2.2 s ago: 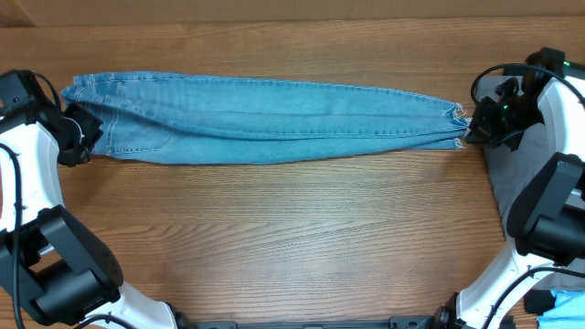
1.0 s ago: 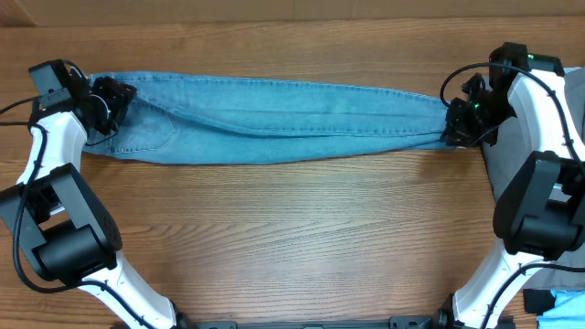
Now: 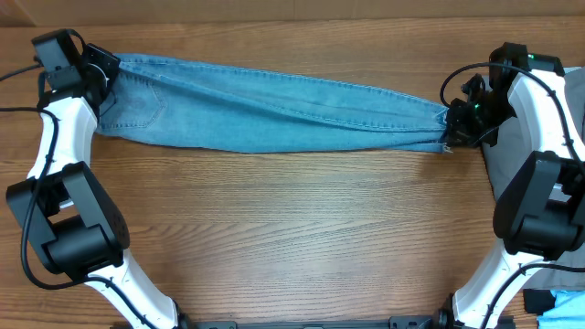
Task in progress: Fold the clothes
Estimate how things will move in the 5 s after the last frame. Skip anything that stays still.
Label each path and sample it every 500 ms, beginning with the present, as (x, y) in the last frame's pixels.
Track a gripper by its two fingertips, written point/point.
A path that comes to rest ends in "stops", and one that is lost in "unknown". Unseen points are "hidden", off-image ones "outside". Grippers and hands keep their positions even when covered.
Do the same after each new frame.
blue denim jeans: (250, 109) (250, 109) (250, 109) (250, 109) (250, 109) (250, 108) (276, 111) (306, 116) (277, 114) (265, 113) (266, 113)
robot's left gripper: (109, 61)/(109, 61) (133, 125)/(142, 114) (128, 144)/(142, 130) (122, 165)/(141, 149) (120, 168)/(143, 150) (120, 169)/(143, 150) (125, 170)/(145, 154) (127, 158)/(148, 140) stops
robot's right gripper: (441, 141)/(447, 144) (450, 126)/(465, 129) (433, 136)/(447, 138) (454, 173)/(471, 177) (413, 135)/(434, 151) (438, 122)/(457, 146) (423, 140)/(423, 140) (487, 121)/(488, 122) (343, 115)/(344, 114) (295, 125)/(312, 123) (390, 107)/(410, 109)

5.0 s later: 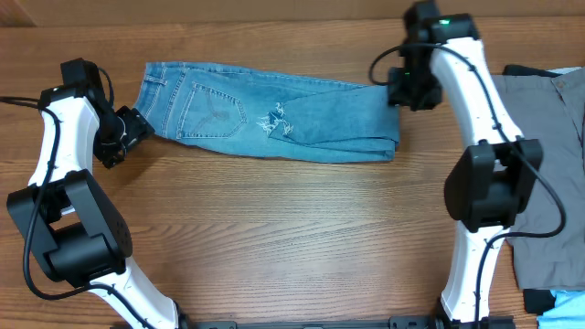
robot's left gripper: (124, 158)/(149, 137) (132, 131)/(162, 108) (137, 135)/(166, 112) (137, 136)/(166, 113) (137, 136)/(166, 113) (137, 136)/(166, 113) (136, 136)/(166, 113) (136, 136)/(166, 113) (134, 127)/(165, 103) (116, 101)/(149, 78) (131, 141)/(159, 115)
robot's right gripper: (390, 107)/(410, 109) (384, 113)/(403, 115) (299, 146)/(319, 134) (287, 147)/(303, 136) (296, 139)/(299, 137) (282, 106)/(282, 106) (269, 126)/(283, 117) (398, 106)/(409, 107) (374, 140)/(384, 140) stops

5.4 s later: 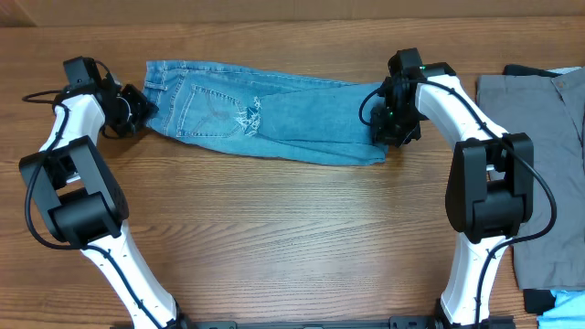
blue denim jeans: (263, 113) (221, 124) (215, 111) (274, 121) (274, 121) (271, 122) (271, 125) (272, 126) (274, 128) (290, 157) (294, 163)
robot's left gripper: (152, 115)/(157, 108) (97, 110)/(98, 109) (155, 47)/(156, 46) (305, 106)/(307, 107) (255, 52)/(281, 58) (236, 133)/(237, 133) (244, 157)/(244, 156) (222, 102)/(241, 102) (218, 72)/(244, 84) (239, 165)/(255, 161) (244, 123)/(272, 121)
robot's right gripper: (374, 142)/(384, 143) (384, 100)/(401, 102) (419, 93)/(438, 98) (418, 95)/(436, 101) (406, 107)/(422, 112) (308, 125)/(314, 124) (312, 145)/(319, 144) (346, 137)/(364, 136) (365, 115)/(389, 114) (361, 133)/(386, 132) (338, 152)/(361, 151)

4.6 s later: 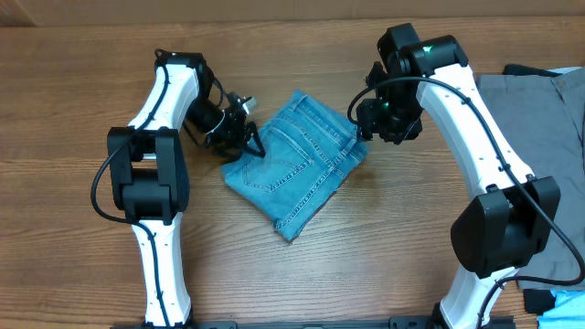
blue denim jeans: (294, 164) (293, 163) (293, 163) (243, 152) (160, 133) (93, 119) stops
robot's left gripper: (247, 158)/(264, 153) (248, 118)/(276, 117) (267, 117)/(295, 123) (284, 133)/(285, 133) (134, 116)/(136, 115) (42, 109)/(79, 94) (109, 35)/(160, 28) (134, 110)/(190, 103) (123, 200)/(180, 192) (132, 220)/(186, 213) (132, 220)/(186, 213)
robot's right gripper: (359, 140)/(385, 140) (336, 157)/(358, 155) (334, 167)/(356, 166) (342, 172)/(353, 172) (398, 112)/(424, 115) (409, 106)/(436, 111) (404, 77)/(446, 83) (443, 92)/(493, 99) (430, 186)/(478, 191) (430, 185)/(479, 190) (411, 187)/(459, 177)

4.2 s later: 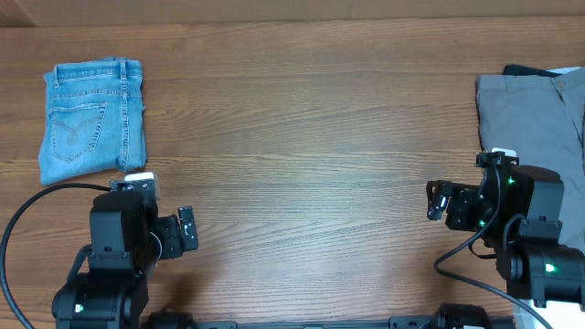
robot's left gripper: (132, 220)/(186, 212) (132, 221)/(186, 213) (132, 220)/(186, 213) (132, 221)/(186, 213) (150, 212)/(197, 206) (138, 197)/(188, 189) stops
robot's right gripper: (428, 186)/(475, 192) (423, 182)/(473, 177) (406, 190)/(453, 181) stops

